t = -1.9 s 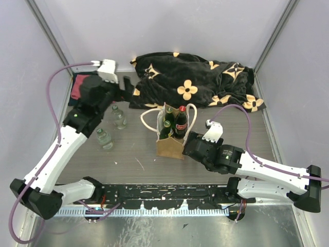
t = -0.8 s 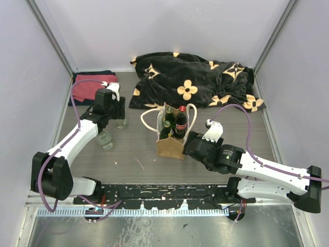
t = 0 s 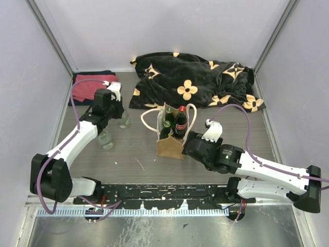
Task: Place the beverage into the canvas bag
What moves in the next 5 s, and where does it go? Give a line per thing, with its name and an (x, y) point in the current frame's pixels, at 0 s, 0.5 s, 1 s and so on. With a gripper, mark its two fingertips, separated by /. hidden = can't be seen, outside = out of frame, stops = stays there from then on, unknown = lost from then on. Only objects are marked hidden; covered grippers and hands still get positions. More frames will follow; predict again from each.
clear glass bottle: (123, 118) (123, 118) (124, 118) (124, 120) (126, 116) (132, 95) (155, 107) (168, 120) (173, 124) (176, 121) (176, 121)
robot's left gripper: (118, 109)/(122, 109) (116, 109)/(125, 110) (120, 109)/(122, 110) (119, 110)/(123, 111) (120, 106)/(124, 107) (123, 83)/(127, 85) (151, 92)/(155, 94) (164, 108)/(168, 111) (171, 112)/(174, 115) (173, 109)/(176, 112) (173, 107)/(176, 110)

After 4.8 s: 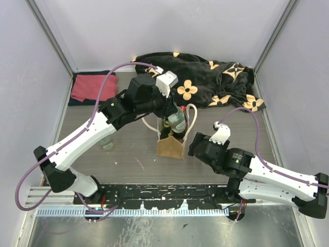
clear glass bottle: (176, 118) (175, 128) (177, 134) (178, 138) stops
robot's left gripper: (173, 106)/(176, 109) (173, 115)/(176, 118) (176, 125)/(179, 128) (179, 129)/(182, 132) (181, 130)/(184, 133) (178, 125)/(186, 134) (177, 122)/(186, 132) (136, 96)/(151, 103) (92, 117)/(105, 120) (92, 129)/(103, 133) (93, 133)/(102, 137)

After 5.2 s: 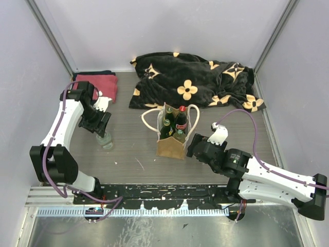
clear glass bottle: (104, 139) (104, 133) (109, 115) (136, 91) (153, 104) (154, 111) (154, 113) (154, 113) (155, 116) (156, 117) (157, 119)
robot's left gripper: (93, 132)/(103, 136) (97, 132)/(100, 134) (97, 108)/(101, 110) (126, 86)/(130, 88) (143, 102)/(146, 106) (142, 107)/(145, 110) (141, 107)/(144, 111) (141, 107)/(144, 111) (142, 109)/(145, 113) stops
robot's right gripper: (189, 148)/(207, 152) (189, 148)/(207, 152) (189, 148)/(207, 152) (189, 147)/(207, 152) (188, 147)/(206, 152) (181, 142)/(196, 147) (180, 138)/(194, 143) (180, 140)/(192, 145) (183, 140)/(194, 147) (181, 141)/(191, 147) (188, 145)/(196, 148)

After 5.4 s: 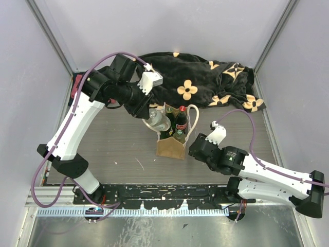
clear glass bottle: (158, 120) (154, 123) (151, 122) (151, 119) (151, 120) (152, 119) (154, 120) (157, 122) (160, 129) stops
robot's left gripper: (145, 113)/(147, 116) (144, 115)/(147, 119) (138, 115)/(141, 118) (138, 113)/(142, 115) (139, 113)/(142, 116) (140, 112)/(143, 115) (141, 113)/(144, 115) (146, 116)/(149, 118) (149, 122)/(152, 125) stops
robot's right gripper: (190, 147)/(198, 150) (178, 133)/(192, 134) (176, 138)/(186, 133) (173, 147)/(181, 142) (174, 144)/(183, 139) (175, 146)/(182, 141) (178, 145)/(178, 144) (176, 148)/(176, 147) (175, 148)/(176, 147) (176, 148)/(176, 148) (175, 149)/(178, 146)

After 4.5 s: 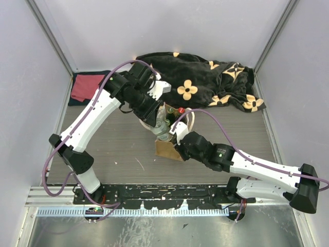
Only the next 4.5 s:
clear glass bottle: (160, 129) (161, 130) (161, 132) (161, 134) (162, 135) (163, 138) (164, 141) stops
robot's left gripper: (151, 121)/(154, 124) (151, 122)/(154, 125) (152, 124)/(155, 127) (154, 125)/(157, 128) (157, 129)/(159, 132) (159, 133)/(162, 136) (162, 137)/(164, 140) (162, 137)/(165, 142) (164, 130)/(171, 142) (156, 111)/(167, 127)
robot's right gripper: (176, 148)/(176, 148) (175, 149)/(179, 145) (176, 141)/(190, 131) (194, 126)/(213, 122) (201, 127)/(220, 124) (206, 130)/(225, 129) (211, 132)/(229, 132) (213, 133)/(232, 133) (213, 134)/(232, 133) (208, 130)/(227, 129)

